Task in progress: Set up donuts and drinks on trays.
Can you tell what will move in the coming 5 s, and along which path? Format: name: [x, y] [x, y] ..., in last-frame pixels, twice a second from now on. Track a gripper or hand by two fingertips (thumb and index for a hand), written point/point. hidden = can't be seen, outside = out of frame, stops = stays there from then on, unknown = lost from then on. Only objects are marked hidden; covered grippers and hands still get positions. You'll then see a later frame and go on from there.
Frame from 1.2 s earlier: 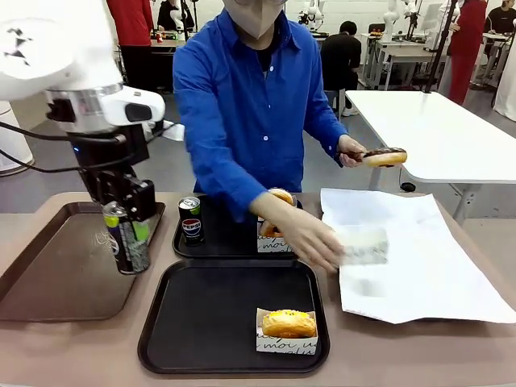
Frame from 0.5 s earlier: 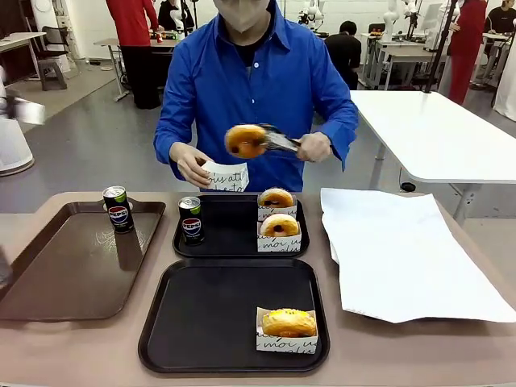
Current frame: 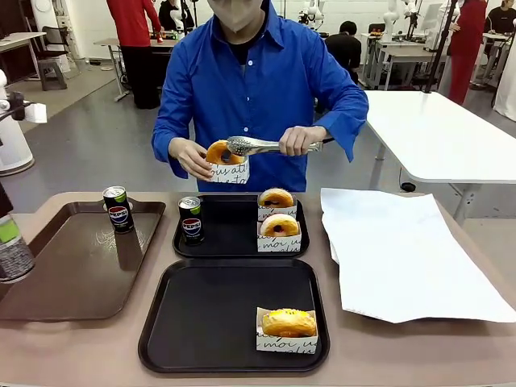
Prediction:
black Pepsi can: [10, 249] [46, 243] [83, 237] [62, 238] [42, 239] [116, 258] [165, 270] [177, 272] [185, 273] stops
chocolate-glazed donut: [226, 156] [254, 195] [282, 233] [284, 257] [285, 281] stops
white paper box with lettering: [227, 170] [254, 210] [281, 250] [283, 270] [285, 290] stops
metal tongs: [272, 146] [300, 139] [328, 131] [322, 135] [317, 139] [304, 137] [298, 136] [303, 137] [310, 138] [316, 139] [317, 140]
hand on the left: [210, 155]/[213, 169] [234, 191]/[237, 208] [259, 227]/[261, 248] [229, 193]/[228, 206] [199, 159]/[195, 165] outside outside outside outside outside outside
hand on the right: [285, 139]/[283, 152] [301, 138]/[304, 149] [317, 137]/[325, 146] [311, 141]/[320, 149] [306, 144]/[316, 152] [293, 142]/[303, 150] [288, 141]/[298, 149] [293, 142]/[303, 150] [300, 143]/[309, 151] [304, 143]/[315, 152] [305, 143]/[316, 154]
robot's left gripper: [7, 238]/outside [48, 234]/[31, 224] [96, 234]/[77, 225] [28, 236]/[8, 226] [49, 234]/[28, 225] [152, 265]/[130, 255] [186, 263]/[164, 255] [195, 269]/[172, 261] [203, 259]/[170, 249] [177, 232]/[138, 222] [141, 244]/[99, 233]

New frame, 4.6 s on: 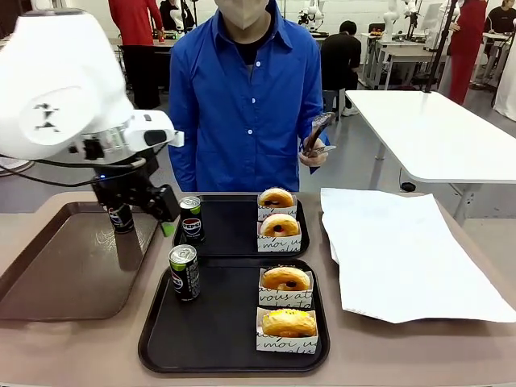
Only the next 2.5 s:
robot's left gripper: [167, 233]/[128, 223] [143, 243]/[102, 231] [148, 240]/[108, 229] [125, 163]/[91, 187] [58, 134]/[47, 181] outside

